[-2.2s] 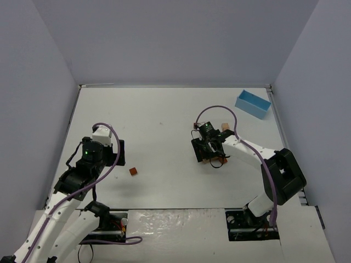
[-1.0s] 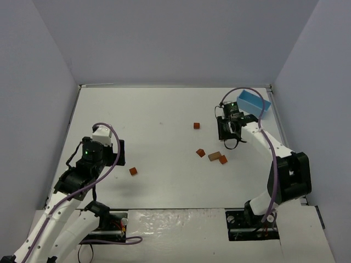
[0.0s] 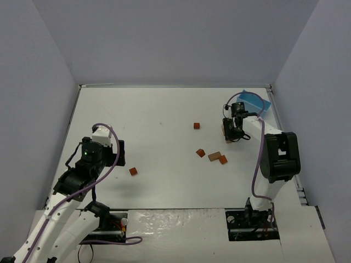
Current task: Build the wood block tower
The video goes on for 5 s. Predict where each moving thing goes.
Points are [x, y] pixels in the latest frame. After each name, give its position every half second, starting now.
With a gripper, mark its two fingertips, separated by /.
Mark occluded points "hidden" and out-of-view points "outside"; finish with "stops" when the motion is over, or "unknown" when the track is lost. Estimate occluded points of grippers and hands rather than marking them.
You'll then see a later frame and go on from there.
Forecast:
red-brown wooden cylinder: [133, 172] [133, 172] [133, 172] [133, 172] [133, 172] [133, 172] [133, 172] [133, 171] [134, 171] [148, 154] [160, 137]
robot's left gripper: [102, 149]/[123, 151] [102, 149]/[123, 151] [102, 149]/[123, 151] [102, 149]/[123, 151] [103, 149]/[124, 151] [114, 162]/[132, 158] [125, 169]/[139, 164] [130, 170]/[139, 166] [133, 169]/[137, 168] [146, 152]/[150, 150] [161, 127]/[163, 125]
robot's right gripper: [226, 139]/[230, 139] [225, 139]/[229, 138] [225, 137]/[229, 136] [222, 137]/[231, 136] [223, 122]/[235, 120] [214, 124]/[228, 122] [215, 134]/[228, 131] [214, 137]/[227, 135] [213, 140]/[226, 137] [196, 141]/[205, 136] [168, 142]/[174, 132]

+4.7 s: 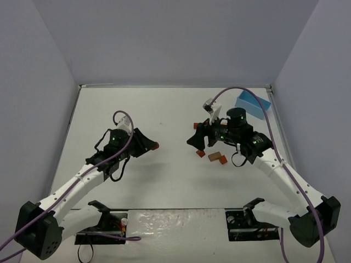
red-brown wooden cylinder: [155, 146] [162, 132] [167, 126] [169, 125] [171, 126] [179, 139] hidden hidden hidden hidden hidden
robot's left gripper: [152, 145]/[155, 143] [162, 126]/[164, 124] [165, 127]/[166, 125] [167, 126]/[168, 124] [168, 127]/[169, 125] [160, 131]/[167, 123] [120, 134]/[139, 132] [103, 146]/[124, 146] stops
robot's right gripper: [187, 141]/[195, 133] [167, 141]/[173, 131] [165, 131]/[171, 121] [164, 131]/[168, 124] [166, 129]/[168, 125] [178, 141]/[181, 138] [218, 131]/[223, 130] [230, 131]/[234, 131] [225, 126]/[228, 126] [223, 121]/[227, 121] [223, 123]/[227, 122]

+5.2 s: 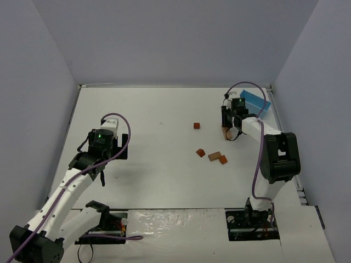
robot's right gripper: [223, 123]/[227, 122] [223, 122]/[227, 122] [223, 123]/[226, 122] [223, 123]/[226, 122] [222, 122]/[227, 122] [221, 121]/[230, 120] [226, 134]/[232, 134] [229, 141]/[232, 141] [229, 145]/[232, 145] [230, 144]/[233, 144] [230, 142]/[232, 142]

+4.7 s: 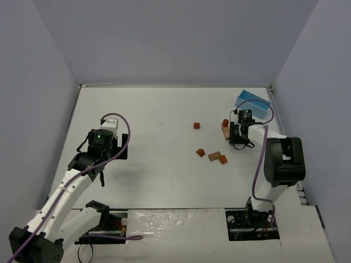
red-brown wooden cube: [196, 125] [196, 125] [196, 125] [196, 125] [196, 125] [196, 125] hidden hidden hidden hidden [190, 113]
robot's left gripper: [103, 148]/[123, 149] [103, 148]/[123, 149] [103, 148]/[123, 149] [103, 148]/[123, 149] [111, 146]/[131, 146] [163, 123]/[180, 124] [190, 123]/[205, 124] [193, 125]/[204, 126] [196, 125]/[200, 125] [189, 123]/[193, 123] [190, 114]/[192, 113]
robot's right gripper: [230, 143]/[233, 143] [229, 141]/[232, 141] [229, 140]/[232, 140] [228, 120]/[233, 120] [207, 115]/[217, 115] [231, 112]/[250, 116] [233, 124]/[252, 129] [230, 128]/[249, 132] [227, 131]/[246, 133] [220, 124]/[237, 122] [203, 117]/[214, 112]

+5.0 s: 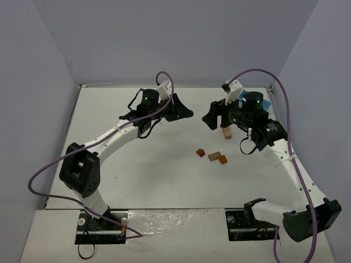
red-brown wooden cube: [190, 113] [190, 112] [189, 112] [189, 111] hidden hidden hidden [195, 124] hidden hidden hidden
robot's left gripper: [190, 114]/[193, 113] [189, 110]/[191, 108] [190, 111]/[191, 108] [190, 110]/[192, 107] [191, 109]/[192, 107] [191, 109]/[193, 106] [189, 114]/[193, 107] [149, 119]/[160, 113] [108, 140]/[128, 140] [100, 145]/[121, 145] [100, 146]/[121, 145]
robot's right gripper: [202, 118]/[214, 112] [195, 119]/[204, 110] [186, 115]/[193, 105] [185, 116]/[192, 106] [185, 112]/[191, 104] [186, 109]/[188, 106] [187, 115]/[190, 112] [188, 133]/[191, 131] [170, 151]/[173, 149] [169, 156]/[172, 153] [166, 156]/[175, 149]

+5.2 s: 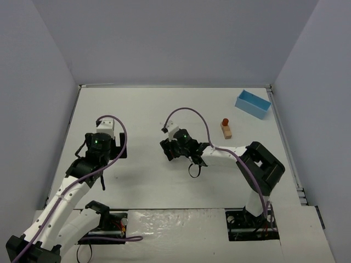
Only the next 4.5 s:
robot's right gripper: [164, 153]/[172, 146] [165, 154]/[172, 149] [168, 153]/[172, 150] [171, 150]/[174, 148] [212, 106]/[216, 105] [225, 111]/[229, 111] [224, 114]/[227, 114] stops

